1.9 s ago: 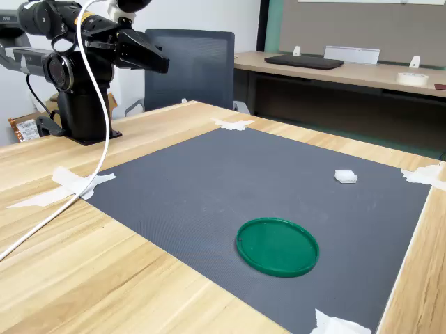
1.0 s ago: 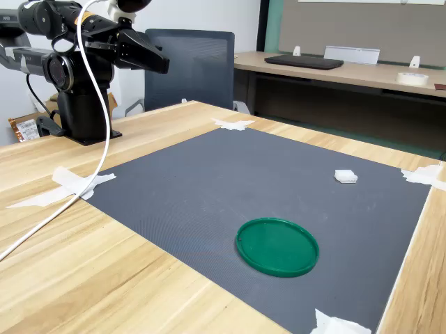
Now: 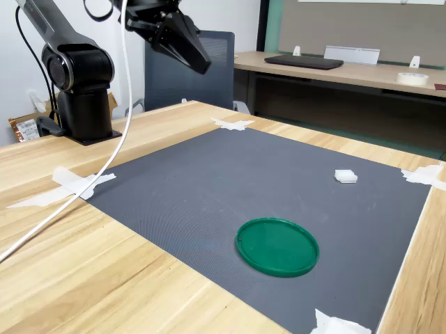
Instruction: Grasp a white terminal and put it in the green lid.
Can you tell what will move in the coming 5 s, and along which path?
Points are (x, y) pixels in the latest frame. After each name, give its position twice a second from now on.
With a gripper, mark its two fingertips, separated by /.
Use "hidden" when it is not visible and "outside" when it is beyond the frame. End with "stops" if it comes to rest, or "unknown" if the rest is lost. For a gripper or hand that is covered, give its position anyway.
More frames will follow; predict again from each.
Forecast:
white terminal block: (346, 176) (346, 176) (346, 176) (346, 176) (346, 176) (346, 176) (346, 176) (346, 176) (346, 176) (351, 154) (360, 118)
gripper: (210, 69)/(210, 69) (250, 38)/(250, 38) (267, 46)/(267, 46) (293, 43)/(293, 43) (286, 67)/(294, 67) (287, 98)/(296, 101) (331, 88)/(355, 92) (336, 127)/(361, 141) (333, 157)/(358, 174) (332, 169)/(350, 185) (343, 166)/(354, 174)

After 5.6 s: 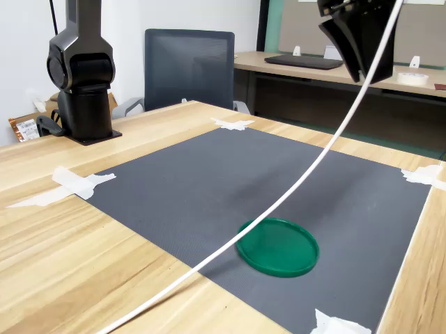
white terminal block: (370, 74) (280, 95) (281, 123) (285, 189) (272, 224) (274, 231) stops
gripper: (362, 80)/(374, 82) (271, 104)/(271, 109) (274, 127)/(275, 135) (279, 189)/(281, 201) (266, 213)/(268, 228) (274, 206)/(280, 238) (303, 189)/(304, 200) (350, 48)/(350, 48) outside (190, 3)/(190, 3) (169, 31)/(169, 31)

